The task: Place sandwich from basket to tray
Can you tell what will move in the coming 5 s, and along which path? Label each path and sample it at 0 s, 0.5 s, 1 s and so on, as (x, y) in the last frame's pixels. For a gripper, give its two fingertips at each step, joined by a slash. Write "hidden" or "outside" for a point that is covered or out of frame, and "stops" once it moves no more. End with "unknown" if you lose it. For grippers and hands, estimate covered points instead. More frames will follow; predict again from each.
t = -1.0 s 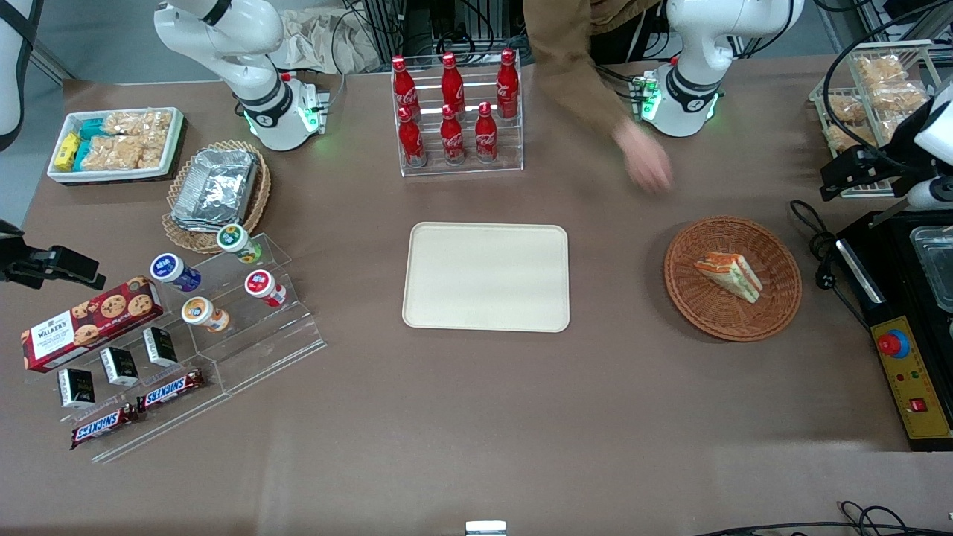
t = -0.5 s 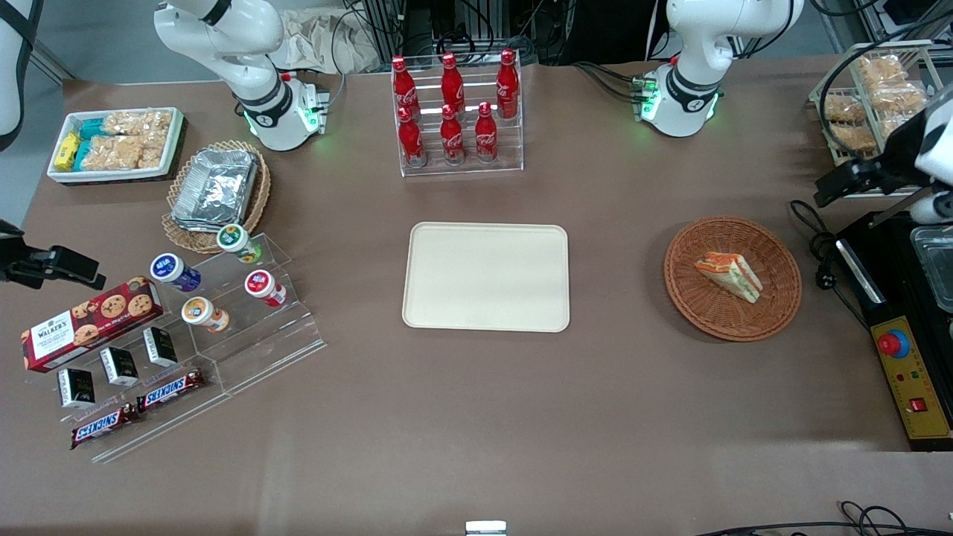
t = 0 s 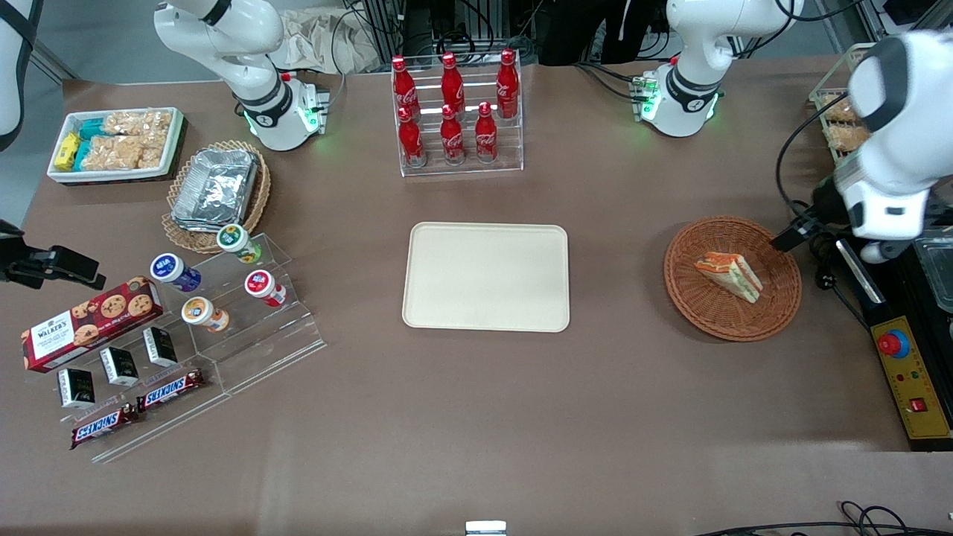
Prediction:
wrapped triangular sandwich: (730, 275) (730, 275) (731, 277) (732, 278) (719, 270) (692, 253) (664, 236) (587, 261) (549, 279) stops
gripper: (778, 245)/(811, 215) (749, 275)/(766, 243) (731, 293)/(743, 261) (730, 286)/(736, 271) (753, 273)/(757, 265) (797, 225)/(806, 218) (680, 199)/(692, 198) (565, 240)/(575, 241) (536, 264)/(545, 264) (535, 271)/(544, 271) (527, 275)/(553, 274)

